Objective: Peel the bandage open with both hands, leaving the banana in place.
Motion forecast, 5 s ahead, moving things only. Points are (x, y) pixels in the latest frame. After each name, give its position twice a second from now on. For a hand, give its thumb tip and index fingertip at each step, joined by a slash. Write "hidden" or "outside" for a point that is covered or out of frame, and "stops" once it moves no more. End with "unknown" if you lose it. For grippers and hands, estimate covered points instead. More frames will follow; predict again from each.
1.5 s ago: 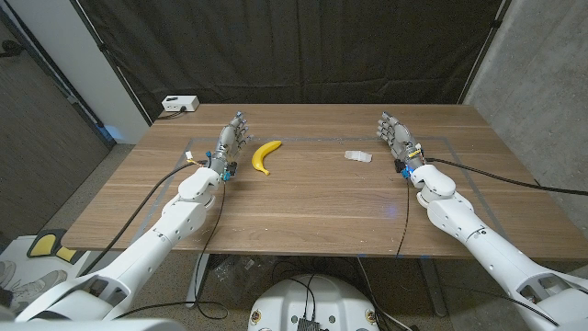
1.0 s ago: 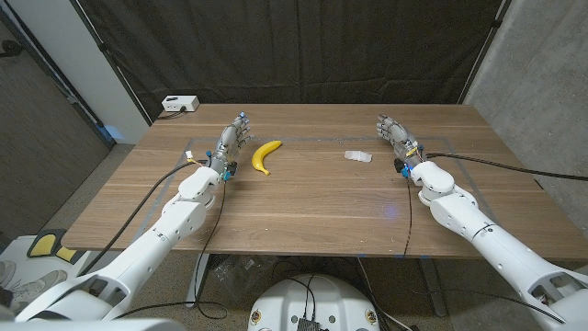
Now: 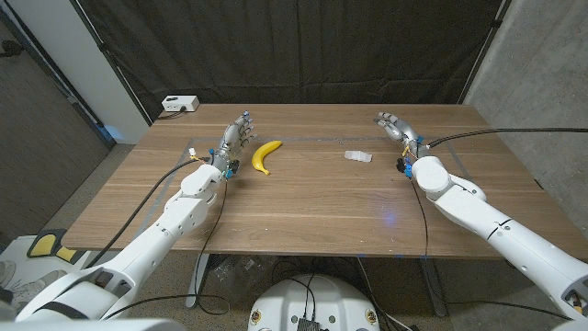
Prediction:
right robot hand: (376, 120)/(379, 113) (372, 123)/(376, 114) (367, 125)/(372, 116) (365, 131)/(369, 122) (365, 138)/(368, 128) (367, 145)/(369, 133) (369, 150)/(370, 139) (369, 153)/(372, 144) (369, 155)/(373, 147) stops

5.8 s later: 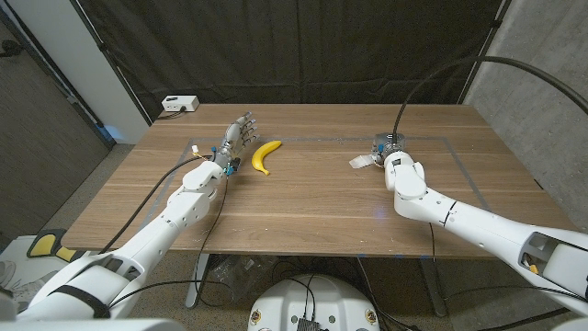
bandage with white backing: (363, 161) (366, 164) (367, 164) (367, 158) (367, 148) (367, 140) (365, 138) (362, 138) (360, 133) (354, 130) (348, 126)
left robot hand: (251, 119)/(250, 112) (249, 119)/(249, 112) (249, 119)/(248, 112) (250, 119)/(249, 112) (251, 118)/(251, 111) (253, 116)/(252, 110) (256, 116)/(255, 110) (265, 115)/(263, 111) (275, 114)/(272, 111) (281, 109)/(277, 105) (288, 107)/(283, 102)
right robot hand: (372, 157)/(375, 153) (373, 159)/(376, 153) (373, 158)/(375, 152) (372, 149)/(375, 145) (374, 140)/(377, 135) (376, 136)/(379, 131) (374, 137)/(378, 132) (371, 136)/(374, 133) (366, 133)/(370, 130) (357, 130)/(361, 126) (352, 127)/(356, 122)

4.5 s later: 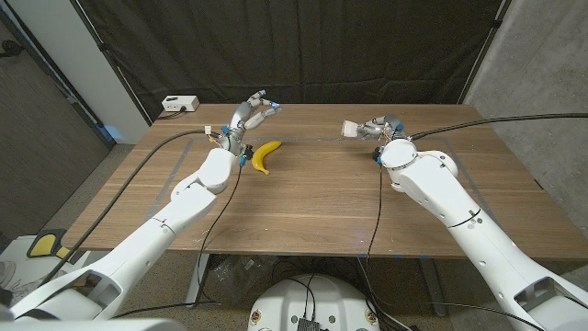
bandage with white backing: (354, 130) (348, 126) (341, 124) (335, 121) (330, 119) (325, 118) stops
left robot hand: (281, 109)/(277, 105) (288, 107)/(283, 102) (299, 111)/(292, 100) (307, 115)/(299, 102) (312, 117)/(306, 106) (316, 119)/(311, 110) (313, 115)/(307, 112) (310, 112)/(305, 109) (311, 112)/(306, 109) (314, 113)/(309, 108) (316, 112)/(314, 105)
right robot hand: (357, 130)/(361, 126) (352, 127)/(356, 122) (345, 125)/(349, 120) (340, 121)/(344, 117) (335, 118)/(340, 114) (331, 118)/(335, 113) stops

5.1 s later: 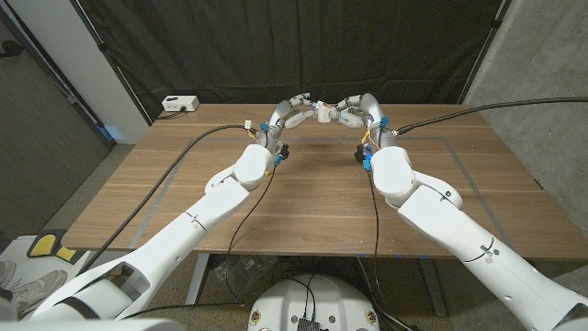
bandage with white backing: (325, 113) (326, 113) (328, 113) (329, 113) (327, 111) (331, 104) (333, 98) stops
left robot hand: (316, 112)/(315, 105) (320, 113)/(320, 105) (323, 113)/(329, 103) (325, 113)/(335, 103) (321, 112)/(335, 104) (324, 109)/(331, 100) (325, 106)/(324, 96) (322, 104)/(319, 93) (322, 102)/(322, 92) stops
right robot hand: (330, 113)/(334, 109) (332, 114)/(336, 109) (333, 114)/(338, 109) (334, 114)/(338, 108) (334, 111)/(339, 105) (338, 104)/(341, 99) (341, 99)/(343, 94) stops

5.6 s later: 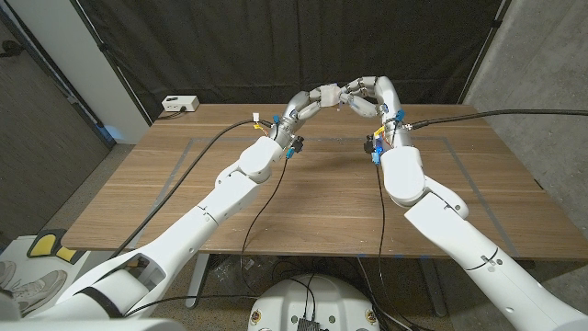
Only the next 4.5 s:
left robot hand: (323, 102)/(327, 93) (323, 102)/(327, 93) (320, 101)/(322, 94) (315, 94)/(317, 102) (322, 91)/(320, 94) (324, 92)/(323, 90) (323, 95)/(323, 90) (322, 94)/(321, 91) (320, 93)/(316, 93) (309, 93)/(303, 94)

